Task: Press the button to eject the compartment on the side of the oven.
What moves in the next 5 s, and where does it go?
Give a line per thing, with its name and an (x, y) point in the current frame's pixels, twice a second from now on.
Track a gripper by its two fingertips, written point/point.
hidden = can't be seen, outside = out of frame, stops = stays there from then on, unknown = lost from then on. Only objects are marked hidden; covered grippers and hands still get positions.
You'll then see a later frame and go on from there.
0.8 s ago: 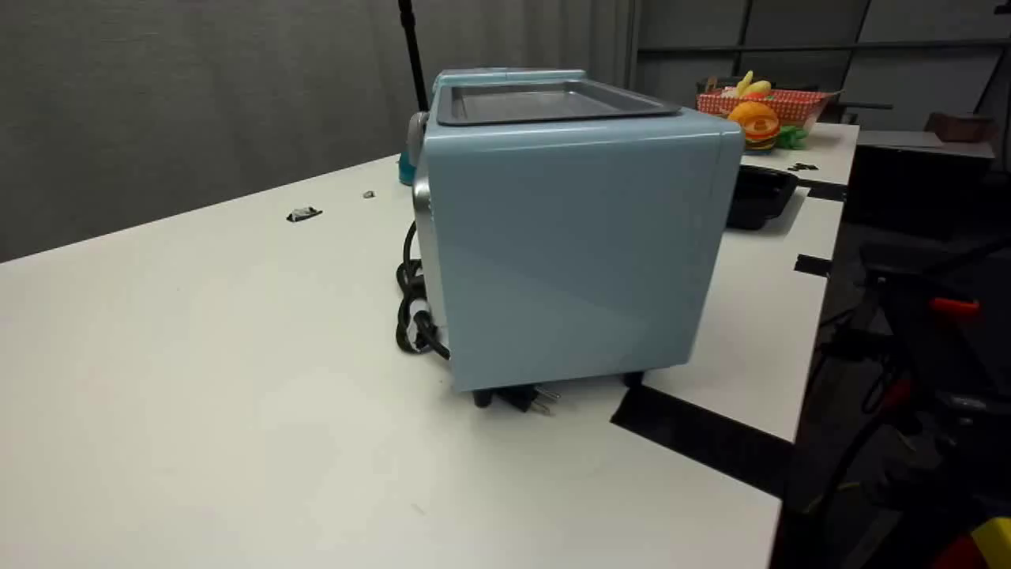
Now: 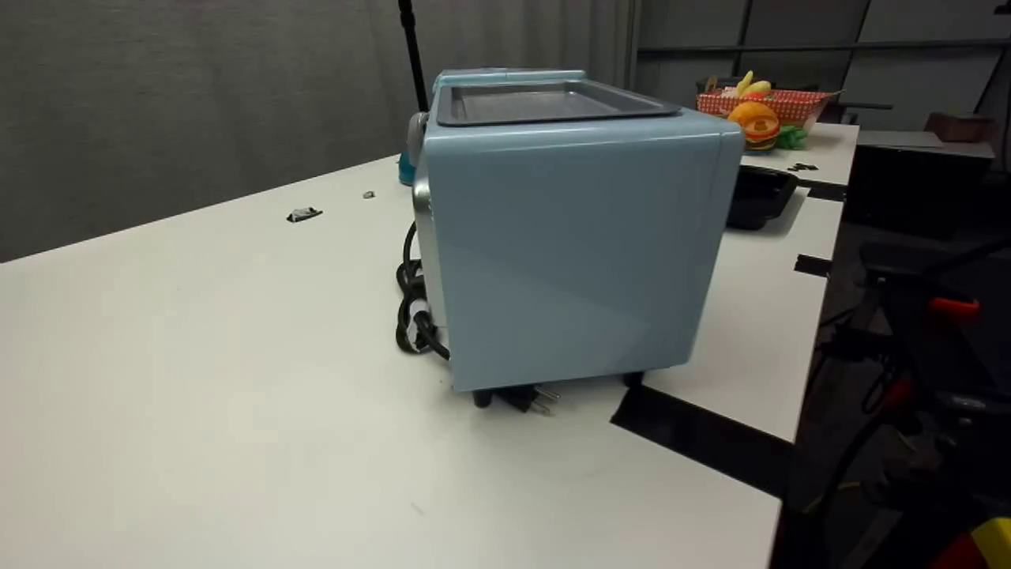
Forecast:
robot gripper: outside outside outside outside outside outside outside outside (530, 8)/(572, 12) (501, 18)/(544, 21) (487, 38)/(517, 39)

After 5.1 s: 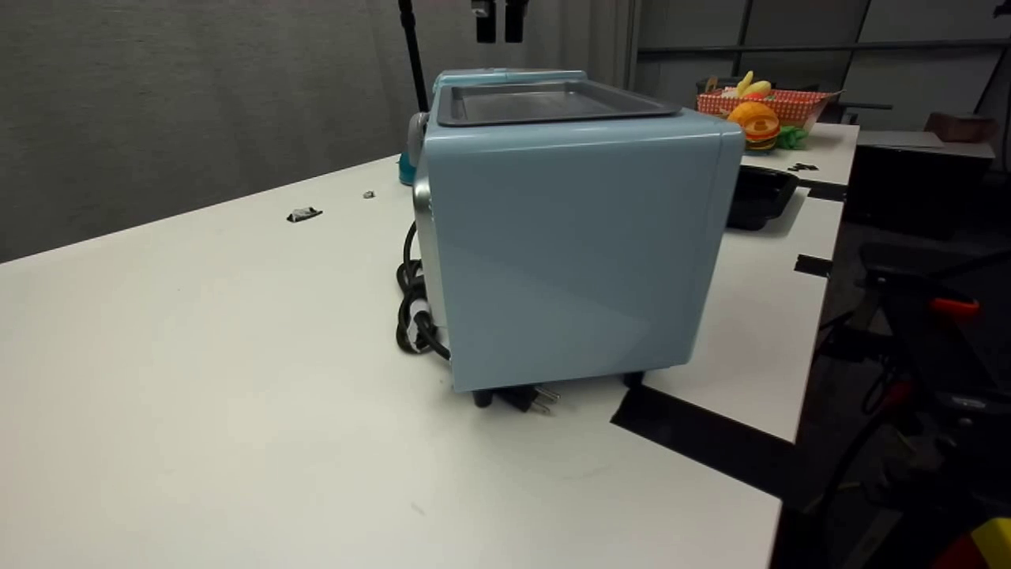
robot gripper: (485, 41)/(513, 41) (489, 45)/(502, 44) (494, 49)/(497, 48) (498, 55)/(501, 54) (500, 63)/(503, 62) (501, 71)/(504, 69) (502, 73)/(504, 71) (502, 72)/(504, 71) (502, 67)/(504, 65) (499, 41)/(502, 39) outside

